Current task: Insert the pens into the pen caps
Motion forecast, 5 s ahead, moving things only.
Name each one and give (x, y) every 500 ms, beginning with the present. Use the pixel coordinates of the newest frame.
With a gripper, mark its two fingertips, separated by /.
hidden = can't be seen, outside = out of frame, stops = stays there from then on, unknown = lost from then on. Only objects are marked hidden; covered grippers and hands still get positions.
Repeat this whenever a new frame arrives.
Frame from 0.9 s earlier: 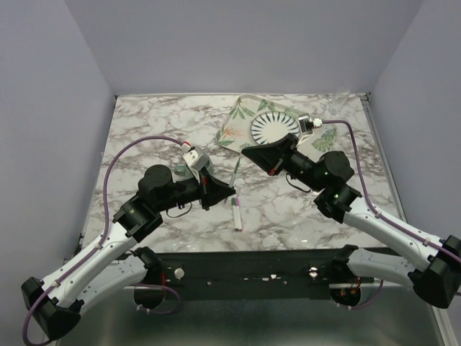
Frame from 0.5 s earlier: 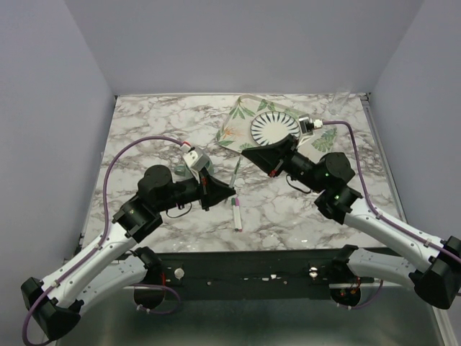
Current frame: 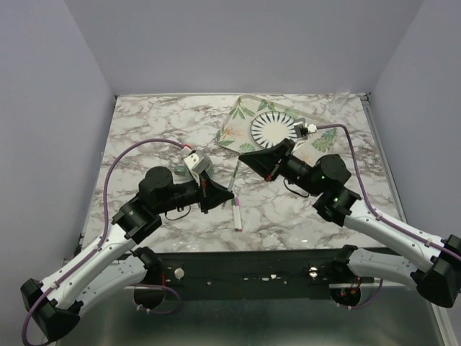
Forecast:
slim grey-green pen: (231, 183) (231, 187) (229, 190) (228, 190) (229, 189) (224, 183) (214, 154) (208, 186) (209, 211) (215, 217) (227, 212)
robot's left gripper: (233, 193)/(233, 193) (233, 194)/(233, 194) (232, 196)/(232, 196) (231, 195)/(231, 195) (232, 193)/(232, 193) (228, 193)/(228, 193) (221, 161)/(221, 161) (216, 189)/(216, 189) (216, 225)/(216, 225) (218, 227)/(218, 227) (219, 215)/(226, 215)
robot's right gripper: (240, 156)/(240, 156) (241, 162)/(241, 162) (239, 166)/(239, 166) (235, 169)/(235, 169) (235, 169)/(235, 169) (231, 174)/(231, 174) (226, 181)/(226, 181) (236, 189)/(256, 181) (246, 197)/(266, 192) (248, 198)/(268, 193) (251, 201)/(270, 195)

